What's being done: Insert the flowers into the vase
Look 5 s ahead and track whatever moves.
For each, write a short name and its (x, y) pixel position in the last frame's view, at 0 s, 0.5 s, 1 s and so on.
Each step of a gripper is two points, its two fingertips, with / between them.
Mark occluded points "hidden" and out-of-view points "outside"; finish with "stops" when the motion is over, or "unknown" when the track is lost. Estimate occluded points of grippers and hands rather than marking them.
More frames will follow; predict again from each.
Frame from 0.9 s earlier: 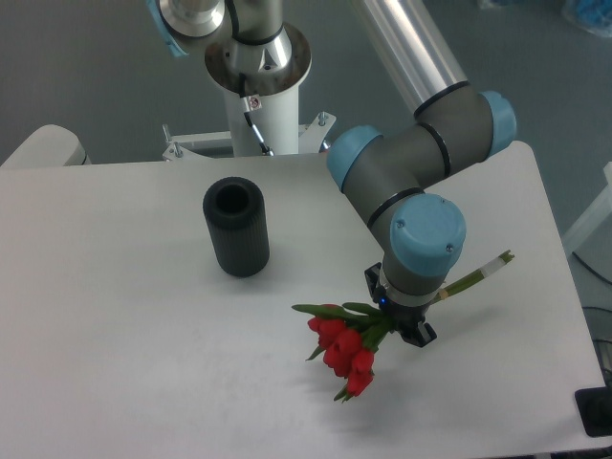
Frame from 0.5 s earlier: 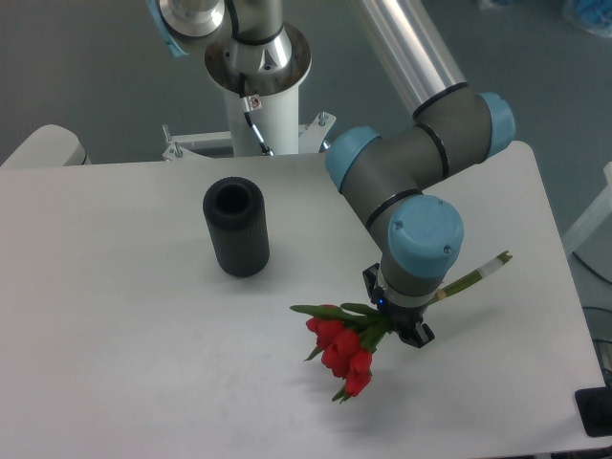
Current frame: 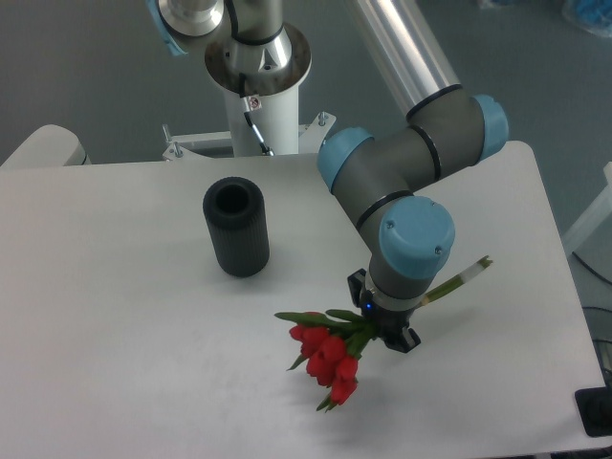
bouquet of red tulips: (357, 339) (298, 360) (227, 353) (236, 304) (255, 245) (282, 177) (285, 130) (285, 117) (284, 115) (283, 115) (276, 116)
gripper: (379, 332)/(373, 326) (326, 348)/(321, 342) (238, 348)/(233, 342) (229, 322)/(224, 315) (239, 281)/(233, 273) (256, 218)/(250, 210) (254, 181)/(247, 173) (256, 160)/(248, 152) (259, 165)/(251, 157) (261, 163)/(253, 154) (253, 162)/(245, 153)

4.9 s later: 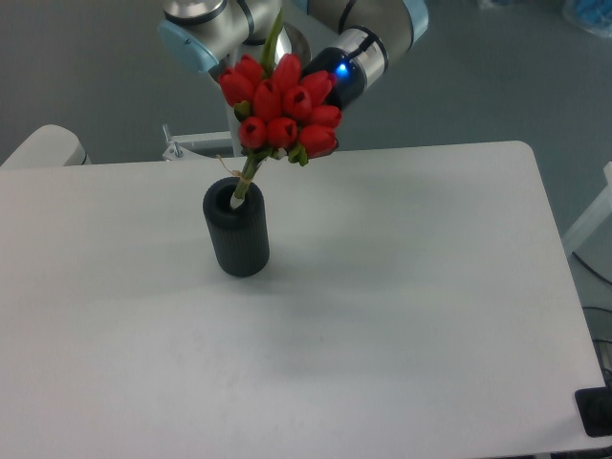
bouquet of red tulips: (277, 115) (269, 127) (255, 140) (241, 155) (234, 171) (224, 182) (220, 187) stops
gripper: (255, 163)/(246, 154) (252, 169)/(242, 159) (249, 188)/(236, 176) (243, 195)/(219, 173) (251, 200)/(212, 166) (255, 203)/(212, 166) (274, 202)/(229, 167) (304, 200)/(257, 167) (343, 198)/(295, 170) (390, 228)/(342, 198) (424, 267)/(382, 232)

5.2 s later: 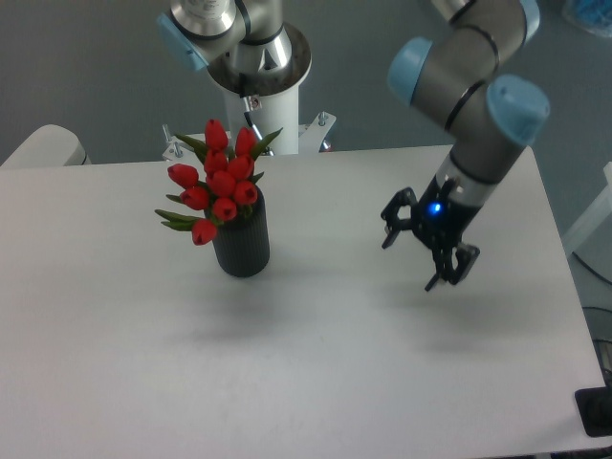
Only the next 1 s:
gripper: (431, 284)/(391, 246) (438, 323)/(405, 279) (416, 351)/(387, 304)

